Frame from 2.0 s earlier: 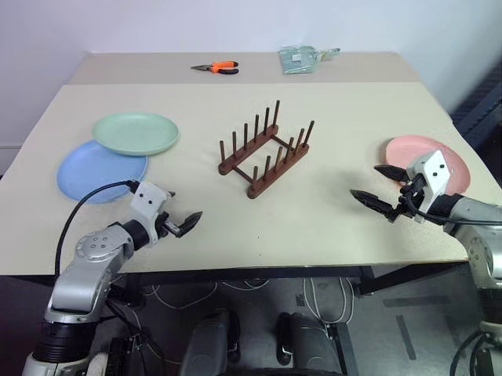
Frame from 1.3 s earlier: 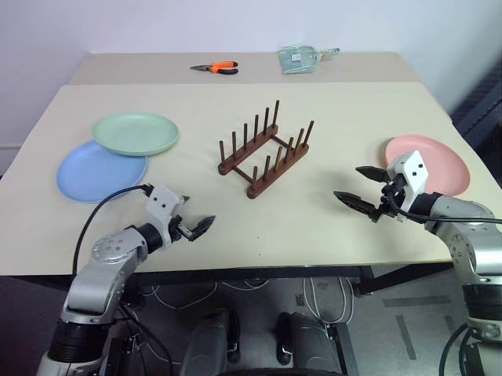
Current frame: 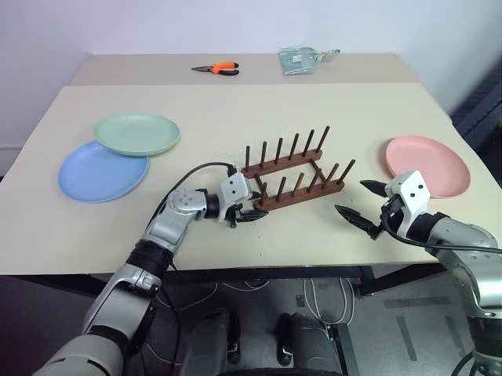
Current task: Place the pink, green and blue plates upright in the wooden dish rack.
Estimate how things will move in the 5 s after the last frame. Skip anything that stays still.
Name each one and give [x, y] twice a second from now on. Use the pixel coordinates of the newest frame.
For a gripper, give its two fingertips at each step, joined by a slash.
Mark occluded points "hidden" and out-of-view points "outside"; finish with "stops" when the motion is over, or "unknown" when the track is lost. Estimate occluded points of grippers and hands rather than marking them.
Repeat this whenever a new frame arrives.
wooden dish rack: [295, 172] [292, 167] [291, 160] [290, 154] stops
pink plate: [427, 164] [424, 164] [422, 162] [419, 161] [427, 160] [382, 49] [349, 105] [345, 125] [345, 125] [344, 125] [339, 125]
green plate: [136, 133] [136, 133] [136, 133] [136, 133] [136, 133] [136, 133] [136, 133] [136, 133] [138, 133] [161, 127] [225, 108]
left gripper: [268, 212]/[262, 195] [265, 211]/[256, 189] [264, 209]/[255, 193] [263, 208]/[255, 197] [268, 206]/[260, 193] [253, 201]/[244, 190] [253, 203]/[244, 191] [244, 166]/[217, 151] [115, 136]/[103, 139] [136, 139]/[129, 135] [180, 105]/[180, 96]
right gripper: [334, 205]/[359, 182] [348, 200]/[371, 179] [365, 191]/[386, 174] [383, 183]/[401, 170] [390, 177]/[401, 167] [385, 45]/[389, 43] [355, 87]/[359, 85] [362, 68]/[385, 63] [332, 97]/[368, 55] [271, 172]/[288, 128] [245, 166]/[256, 128]

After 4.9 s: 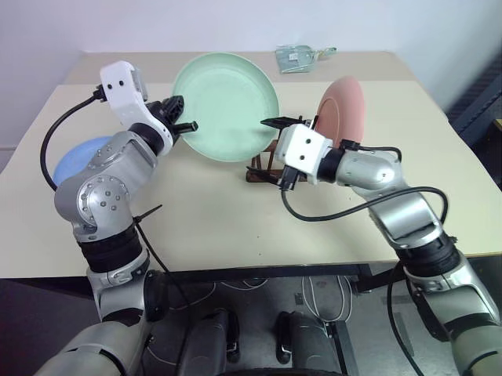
green plate: [225, 107] [224, 111] [257, 103] [291, 95] [307, 89] [299, 113] [294, 126] [299, 128] [298, 128] stops
blue plate: [97, 170] [97, 170] [95, 171] [94, 172] [93, 172] [93, 172] [94, 172] [103, 168] [123, 161] [162, 133] [201, 104]
left gripper: [180, 105]/[180, 96] [180, 106]/[179, 97] [197, 141]/[188, 129] [215, 177]/[198, 162] [225, 201]/[203, 184] [227, 200]/[200, 181] [156, 148]/[125, 147] [74, 195]/[61, 196] [94, 184]/[86, 180] [124, 145]/[118, 137] [153, 106]/[149, 95]
right gripper: [246, 167]/[260, 121] [242, 162]/[240, 156] [266, 138]/[266, 133] [290, 113]/[292, 111] [300, 96]/[304, 94] [285, 113]/[291, 110] [278, 107]/[299, 75] [251, 129]/[270, 74] [234, 166]/[243, 119] [222, 162]/[225, 132] [210, 158]/[208, 146]

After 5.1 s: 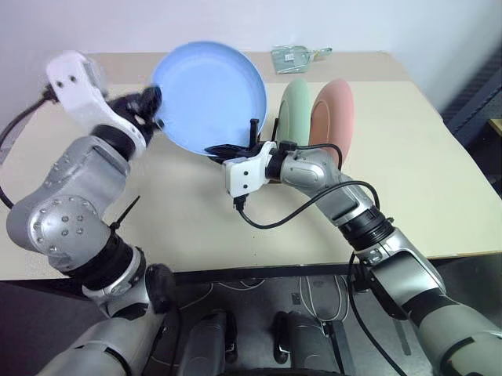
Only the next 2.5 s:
blue plate: [209, 99] [216, 40] [241, 77] [254, 107] [255, 115] [257, 122]
left gripper: [158, 98]/[155, 86] [109, 126]/[79, 138] [174, 157]/[149, 164] [177, 164]/[151, 168] [188, 181]/[164, 177] [198, 198]/[176, 187]
right gripper: [208, 157]/[204, 149] [201, 80]/[213, 73] [232, 53]/[238, 52] [256, 84]/[263, 82] [302, 128]/[316, 117] [348, 171]/[369, 153]

